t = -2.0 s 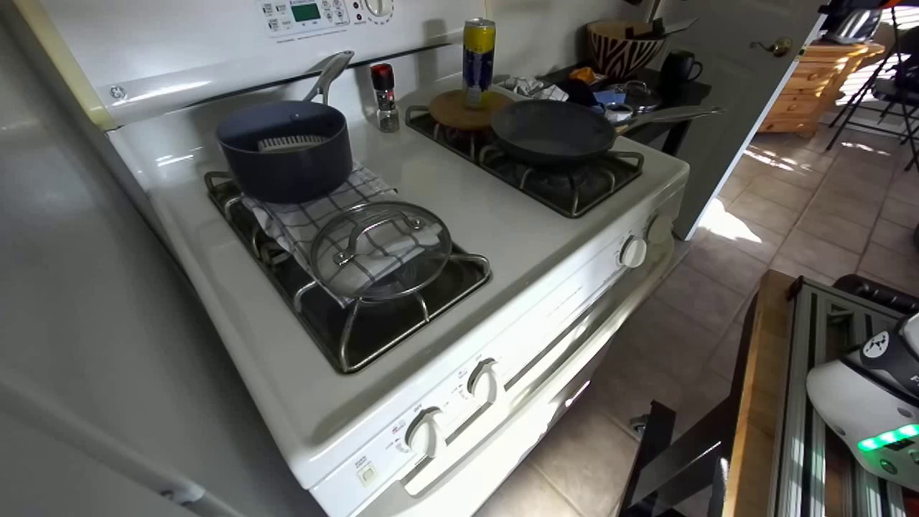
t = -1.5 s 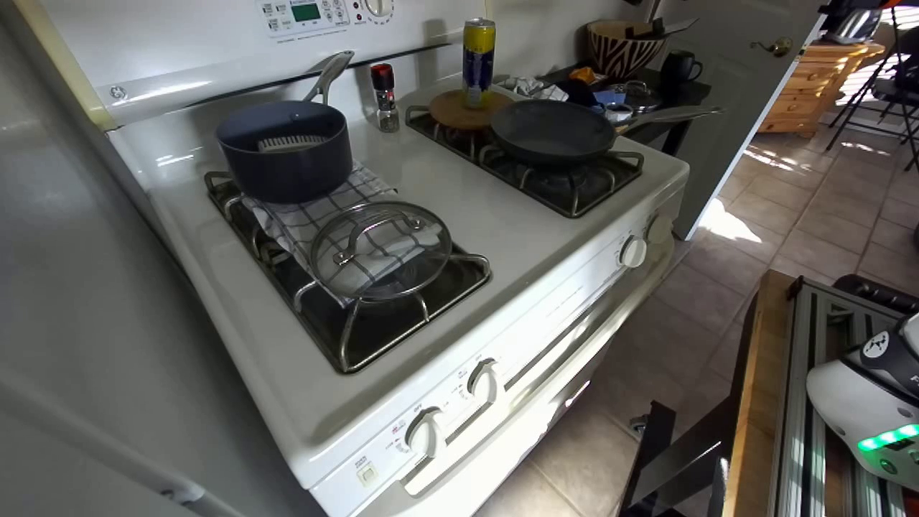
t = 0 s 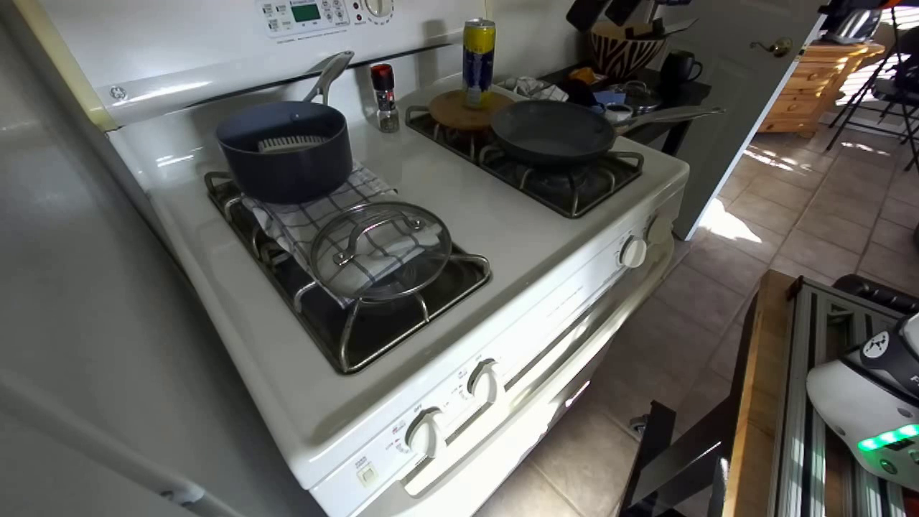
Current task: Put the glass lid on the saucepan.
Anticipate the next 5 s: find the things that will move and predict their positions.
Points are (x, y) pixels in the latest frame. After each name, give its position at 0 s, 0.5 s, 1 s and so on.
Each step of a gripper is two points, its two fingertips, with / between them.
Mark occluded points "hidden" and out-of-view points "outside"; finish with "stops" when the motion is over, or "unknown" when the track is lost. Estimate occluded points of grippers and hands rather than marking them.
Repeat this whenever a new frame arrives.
gripper: (611, 19)/(577, 27) (609, 20)/(576, 28) (583, 18)/(567, 37) (500, 28)/(506, 57) (468, 35)/(477, 67) (435, 87)/(467, 128) (389, 145)/(434, 184) (378, 158)/(421, 196) (388, 194)/(419, 223) (383, 219)/(400, 236) (370, 214)/(391, 236)

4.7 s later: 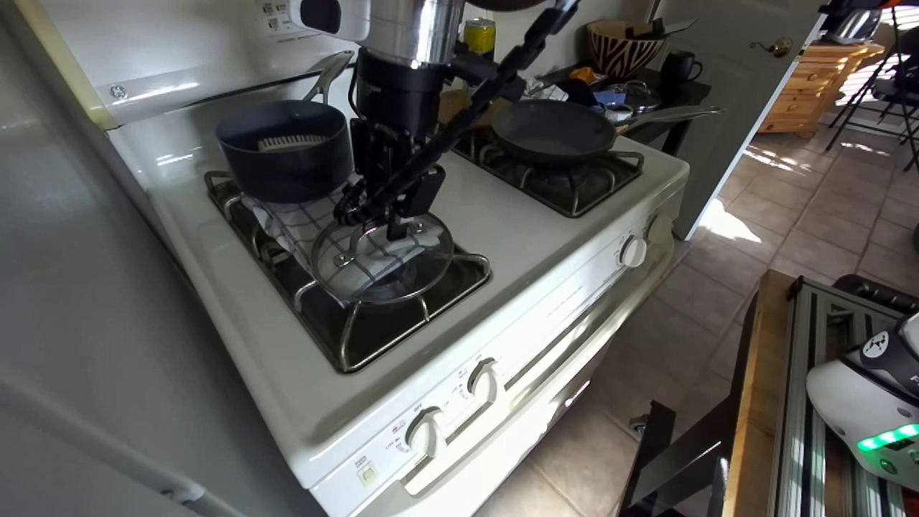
glass lid: (382, 253) (382, 254) (379, 251) (377, 243) (386, 221) (382, 164) (376, 143) (354, 124) (326, 102) (314, 96) (301, 93)
gripper: (377, 219)/(396, 237) (374, 221)/(386, 234) (375, 225)/(381, 231) (367, 214)/(373, 220) (381, 199)/(387, 204) (381, 135)/(388, 140) (373, 105)/(379, 110) (348, 84)/(351, 88) (315, 55)/(316, 59) (317, 75)/(317, 79) (305, 59)/(304, 62)

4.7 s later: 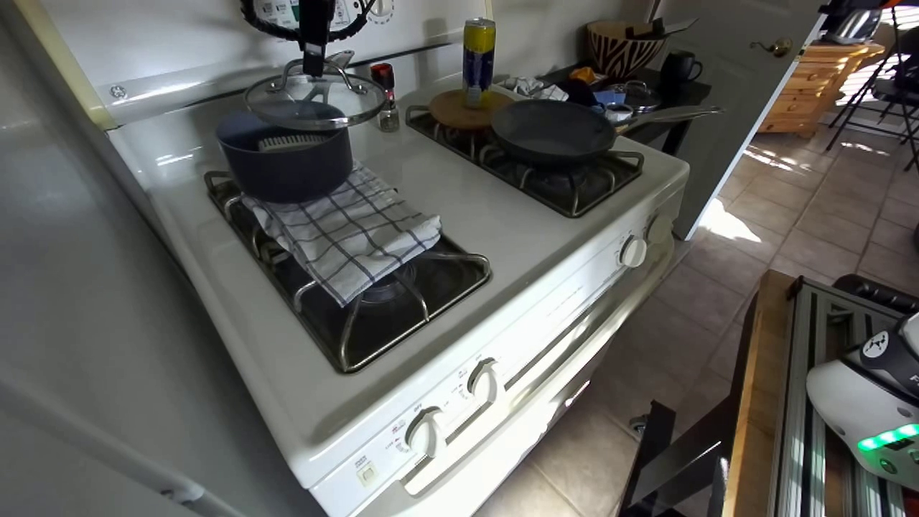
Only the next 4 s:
glass lid: (314, 98) (294, 91) (280, 115) (280, 119) stops
gripper: (315, 71)/(315, 74) (296, 61)/(294, 65) (280, 85)/(278, 89) (280, 92)/(278, 96) (283, 92)/(281, 96) (278, 93)/(275, 97) (280, 95)/(277, 99) (280, 96)/(276, 103) (269, 38)/(250, 59)

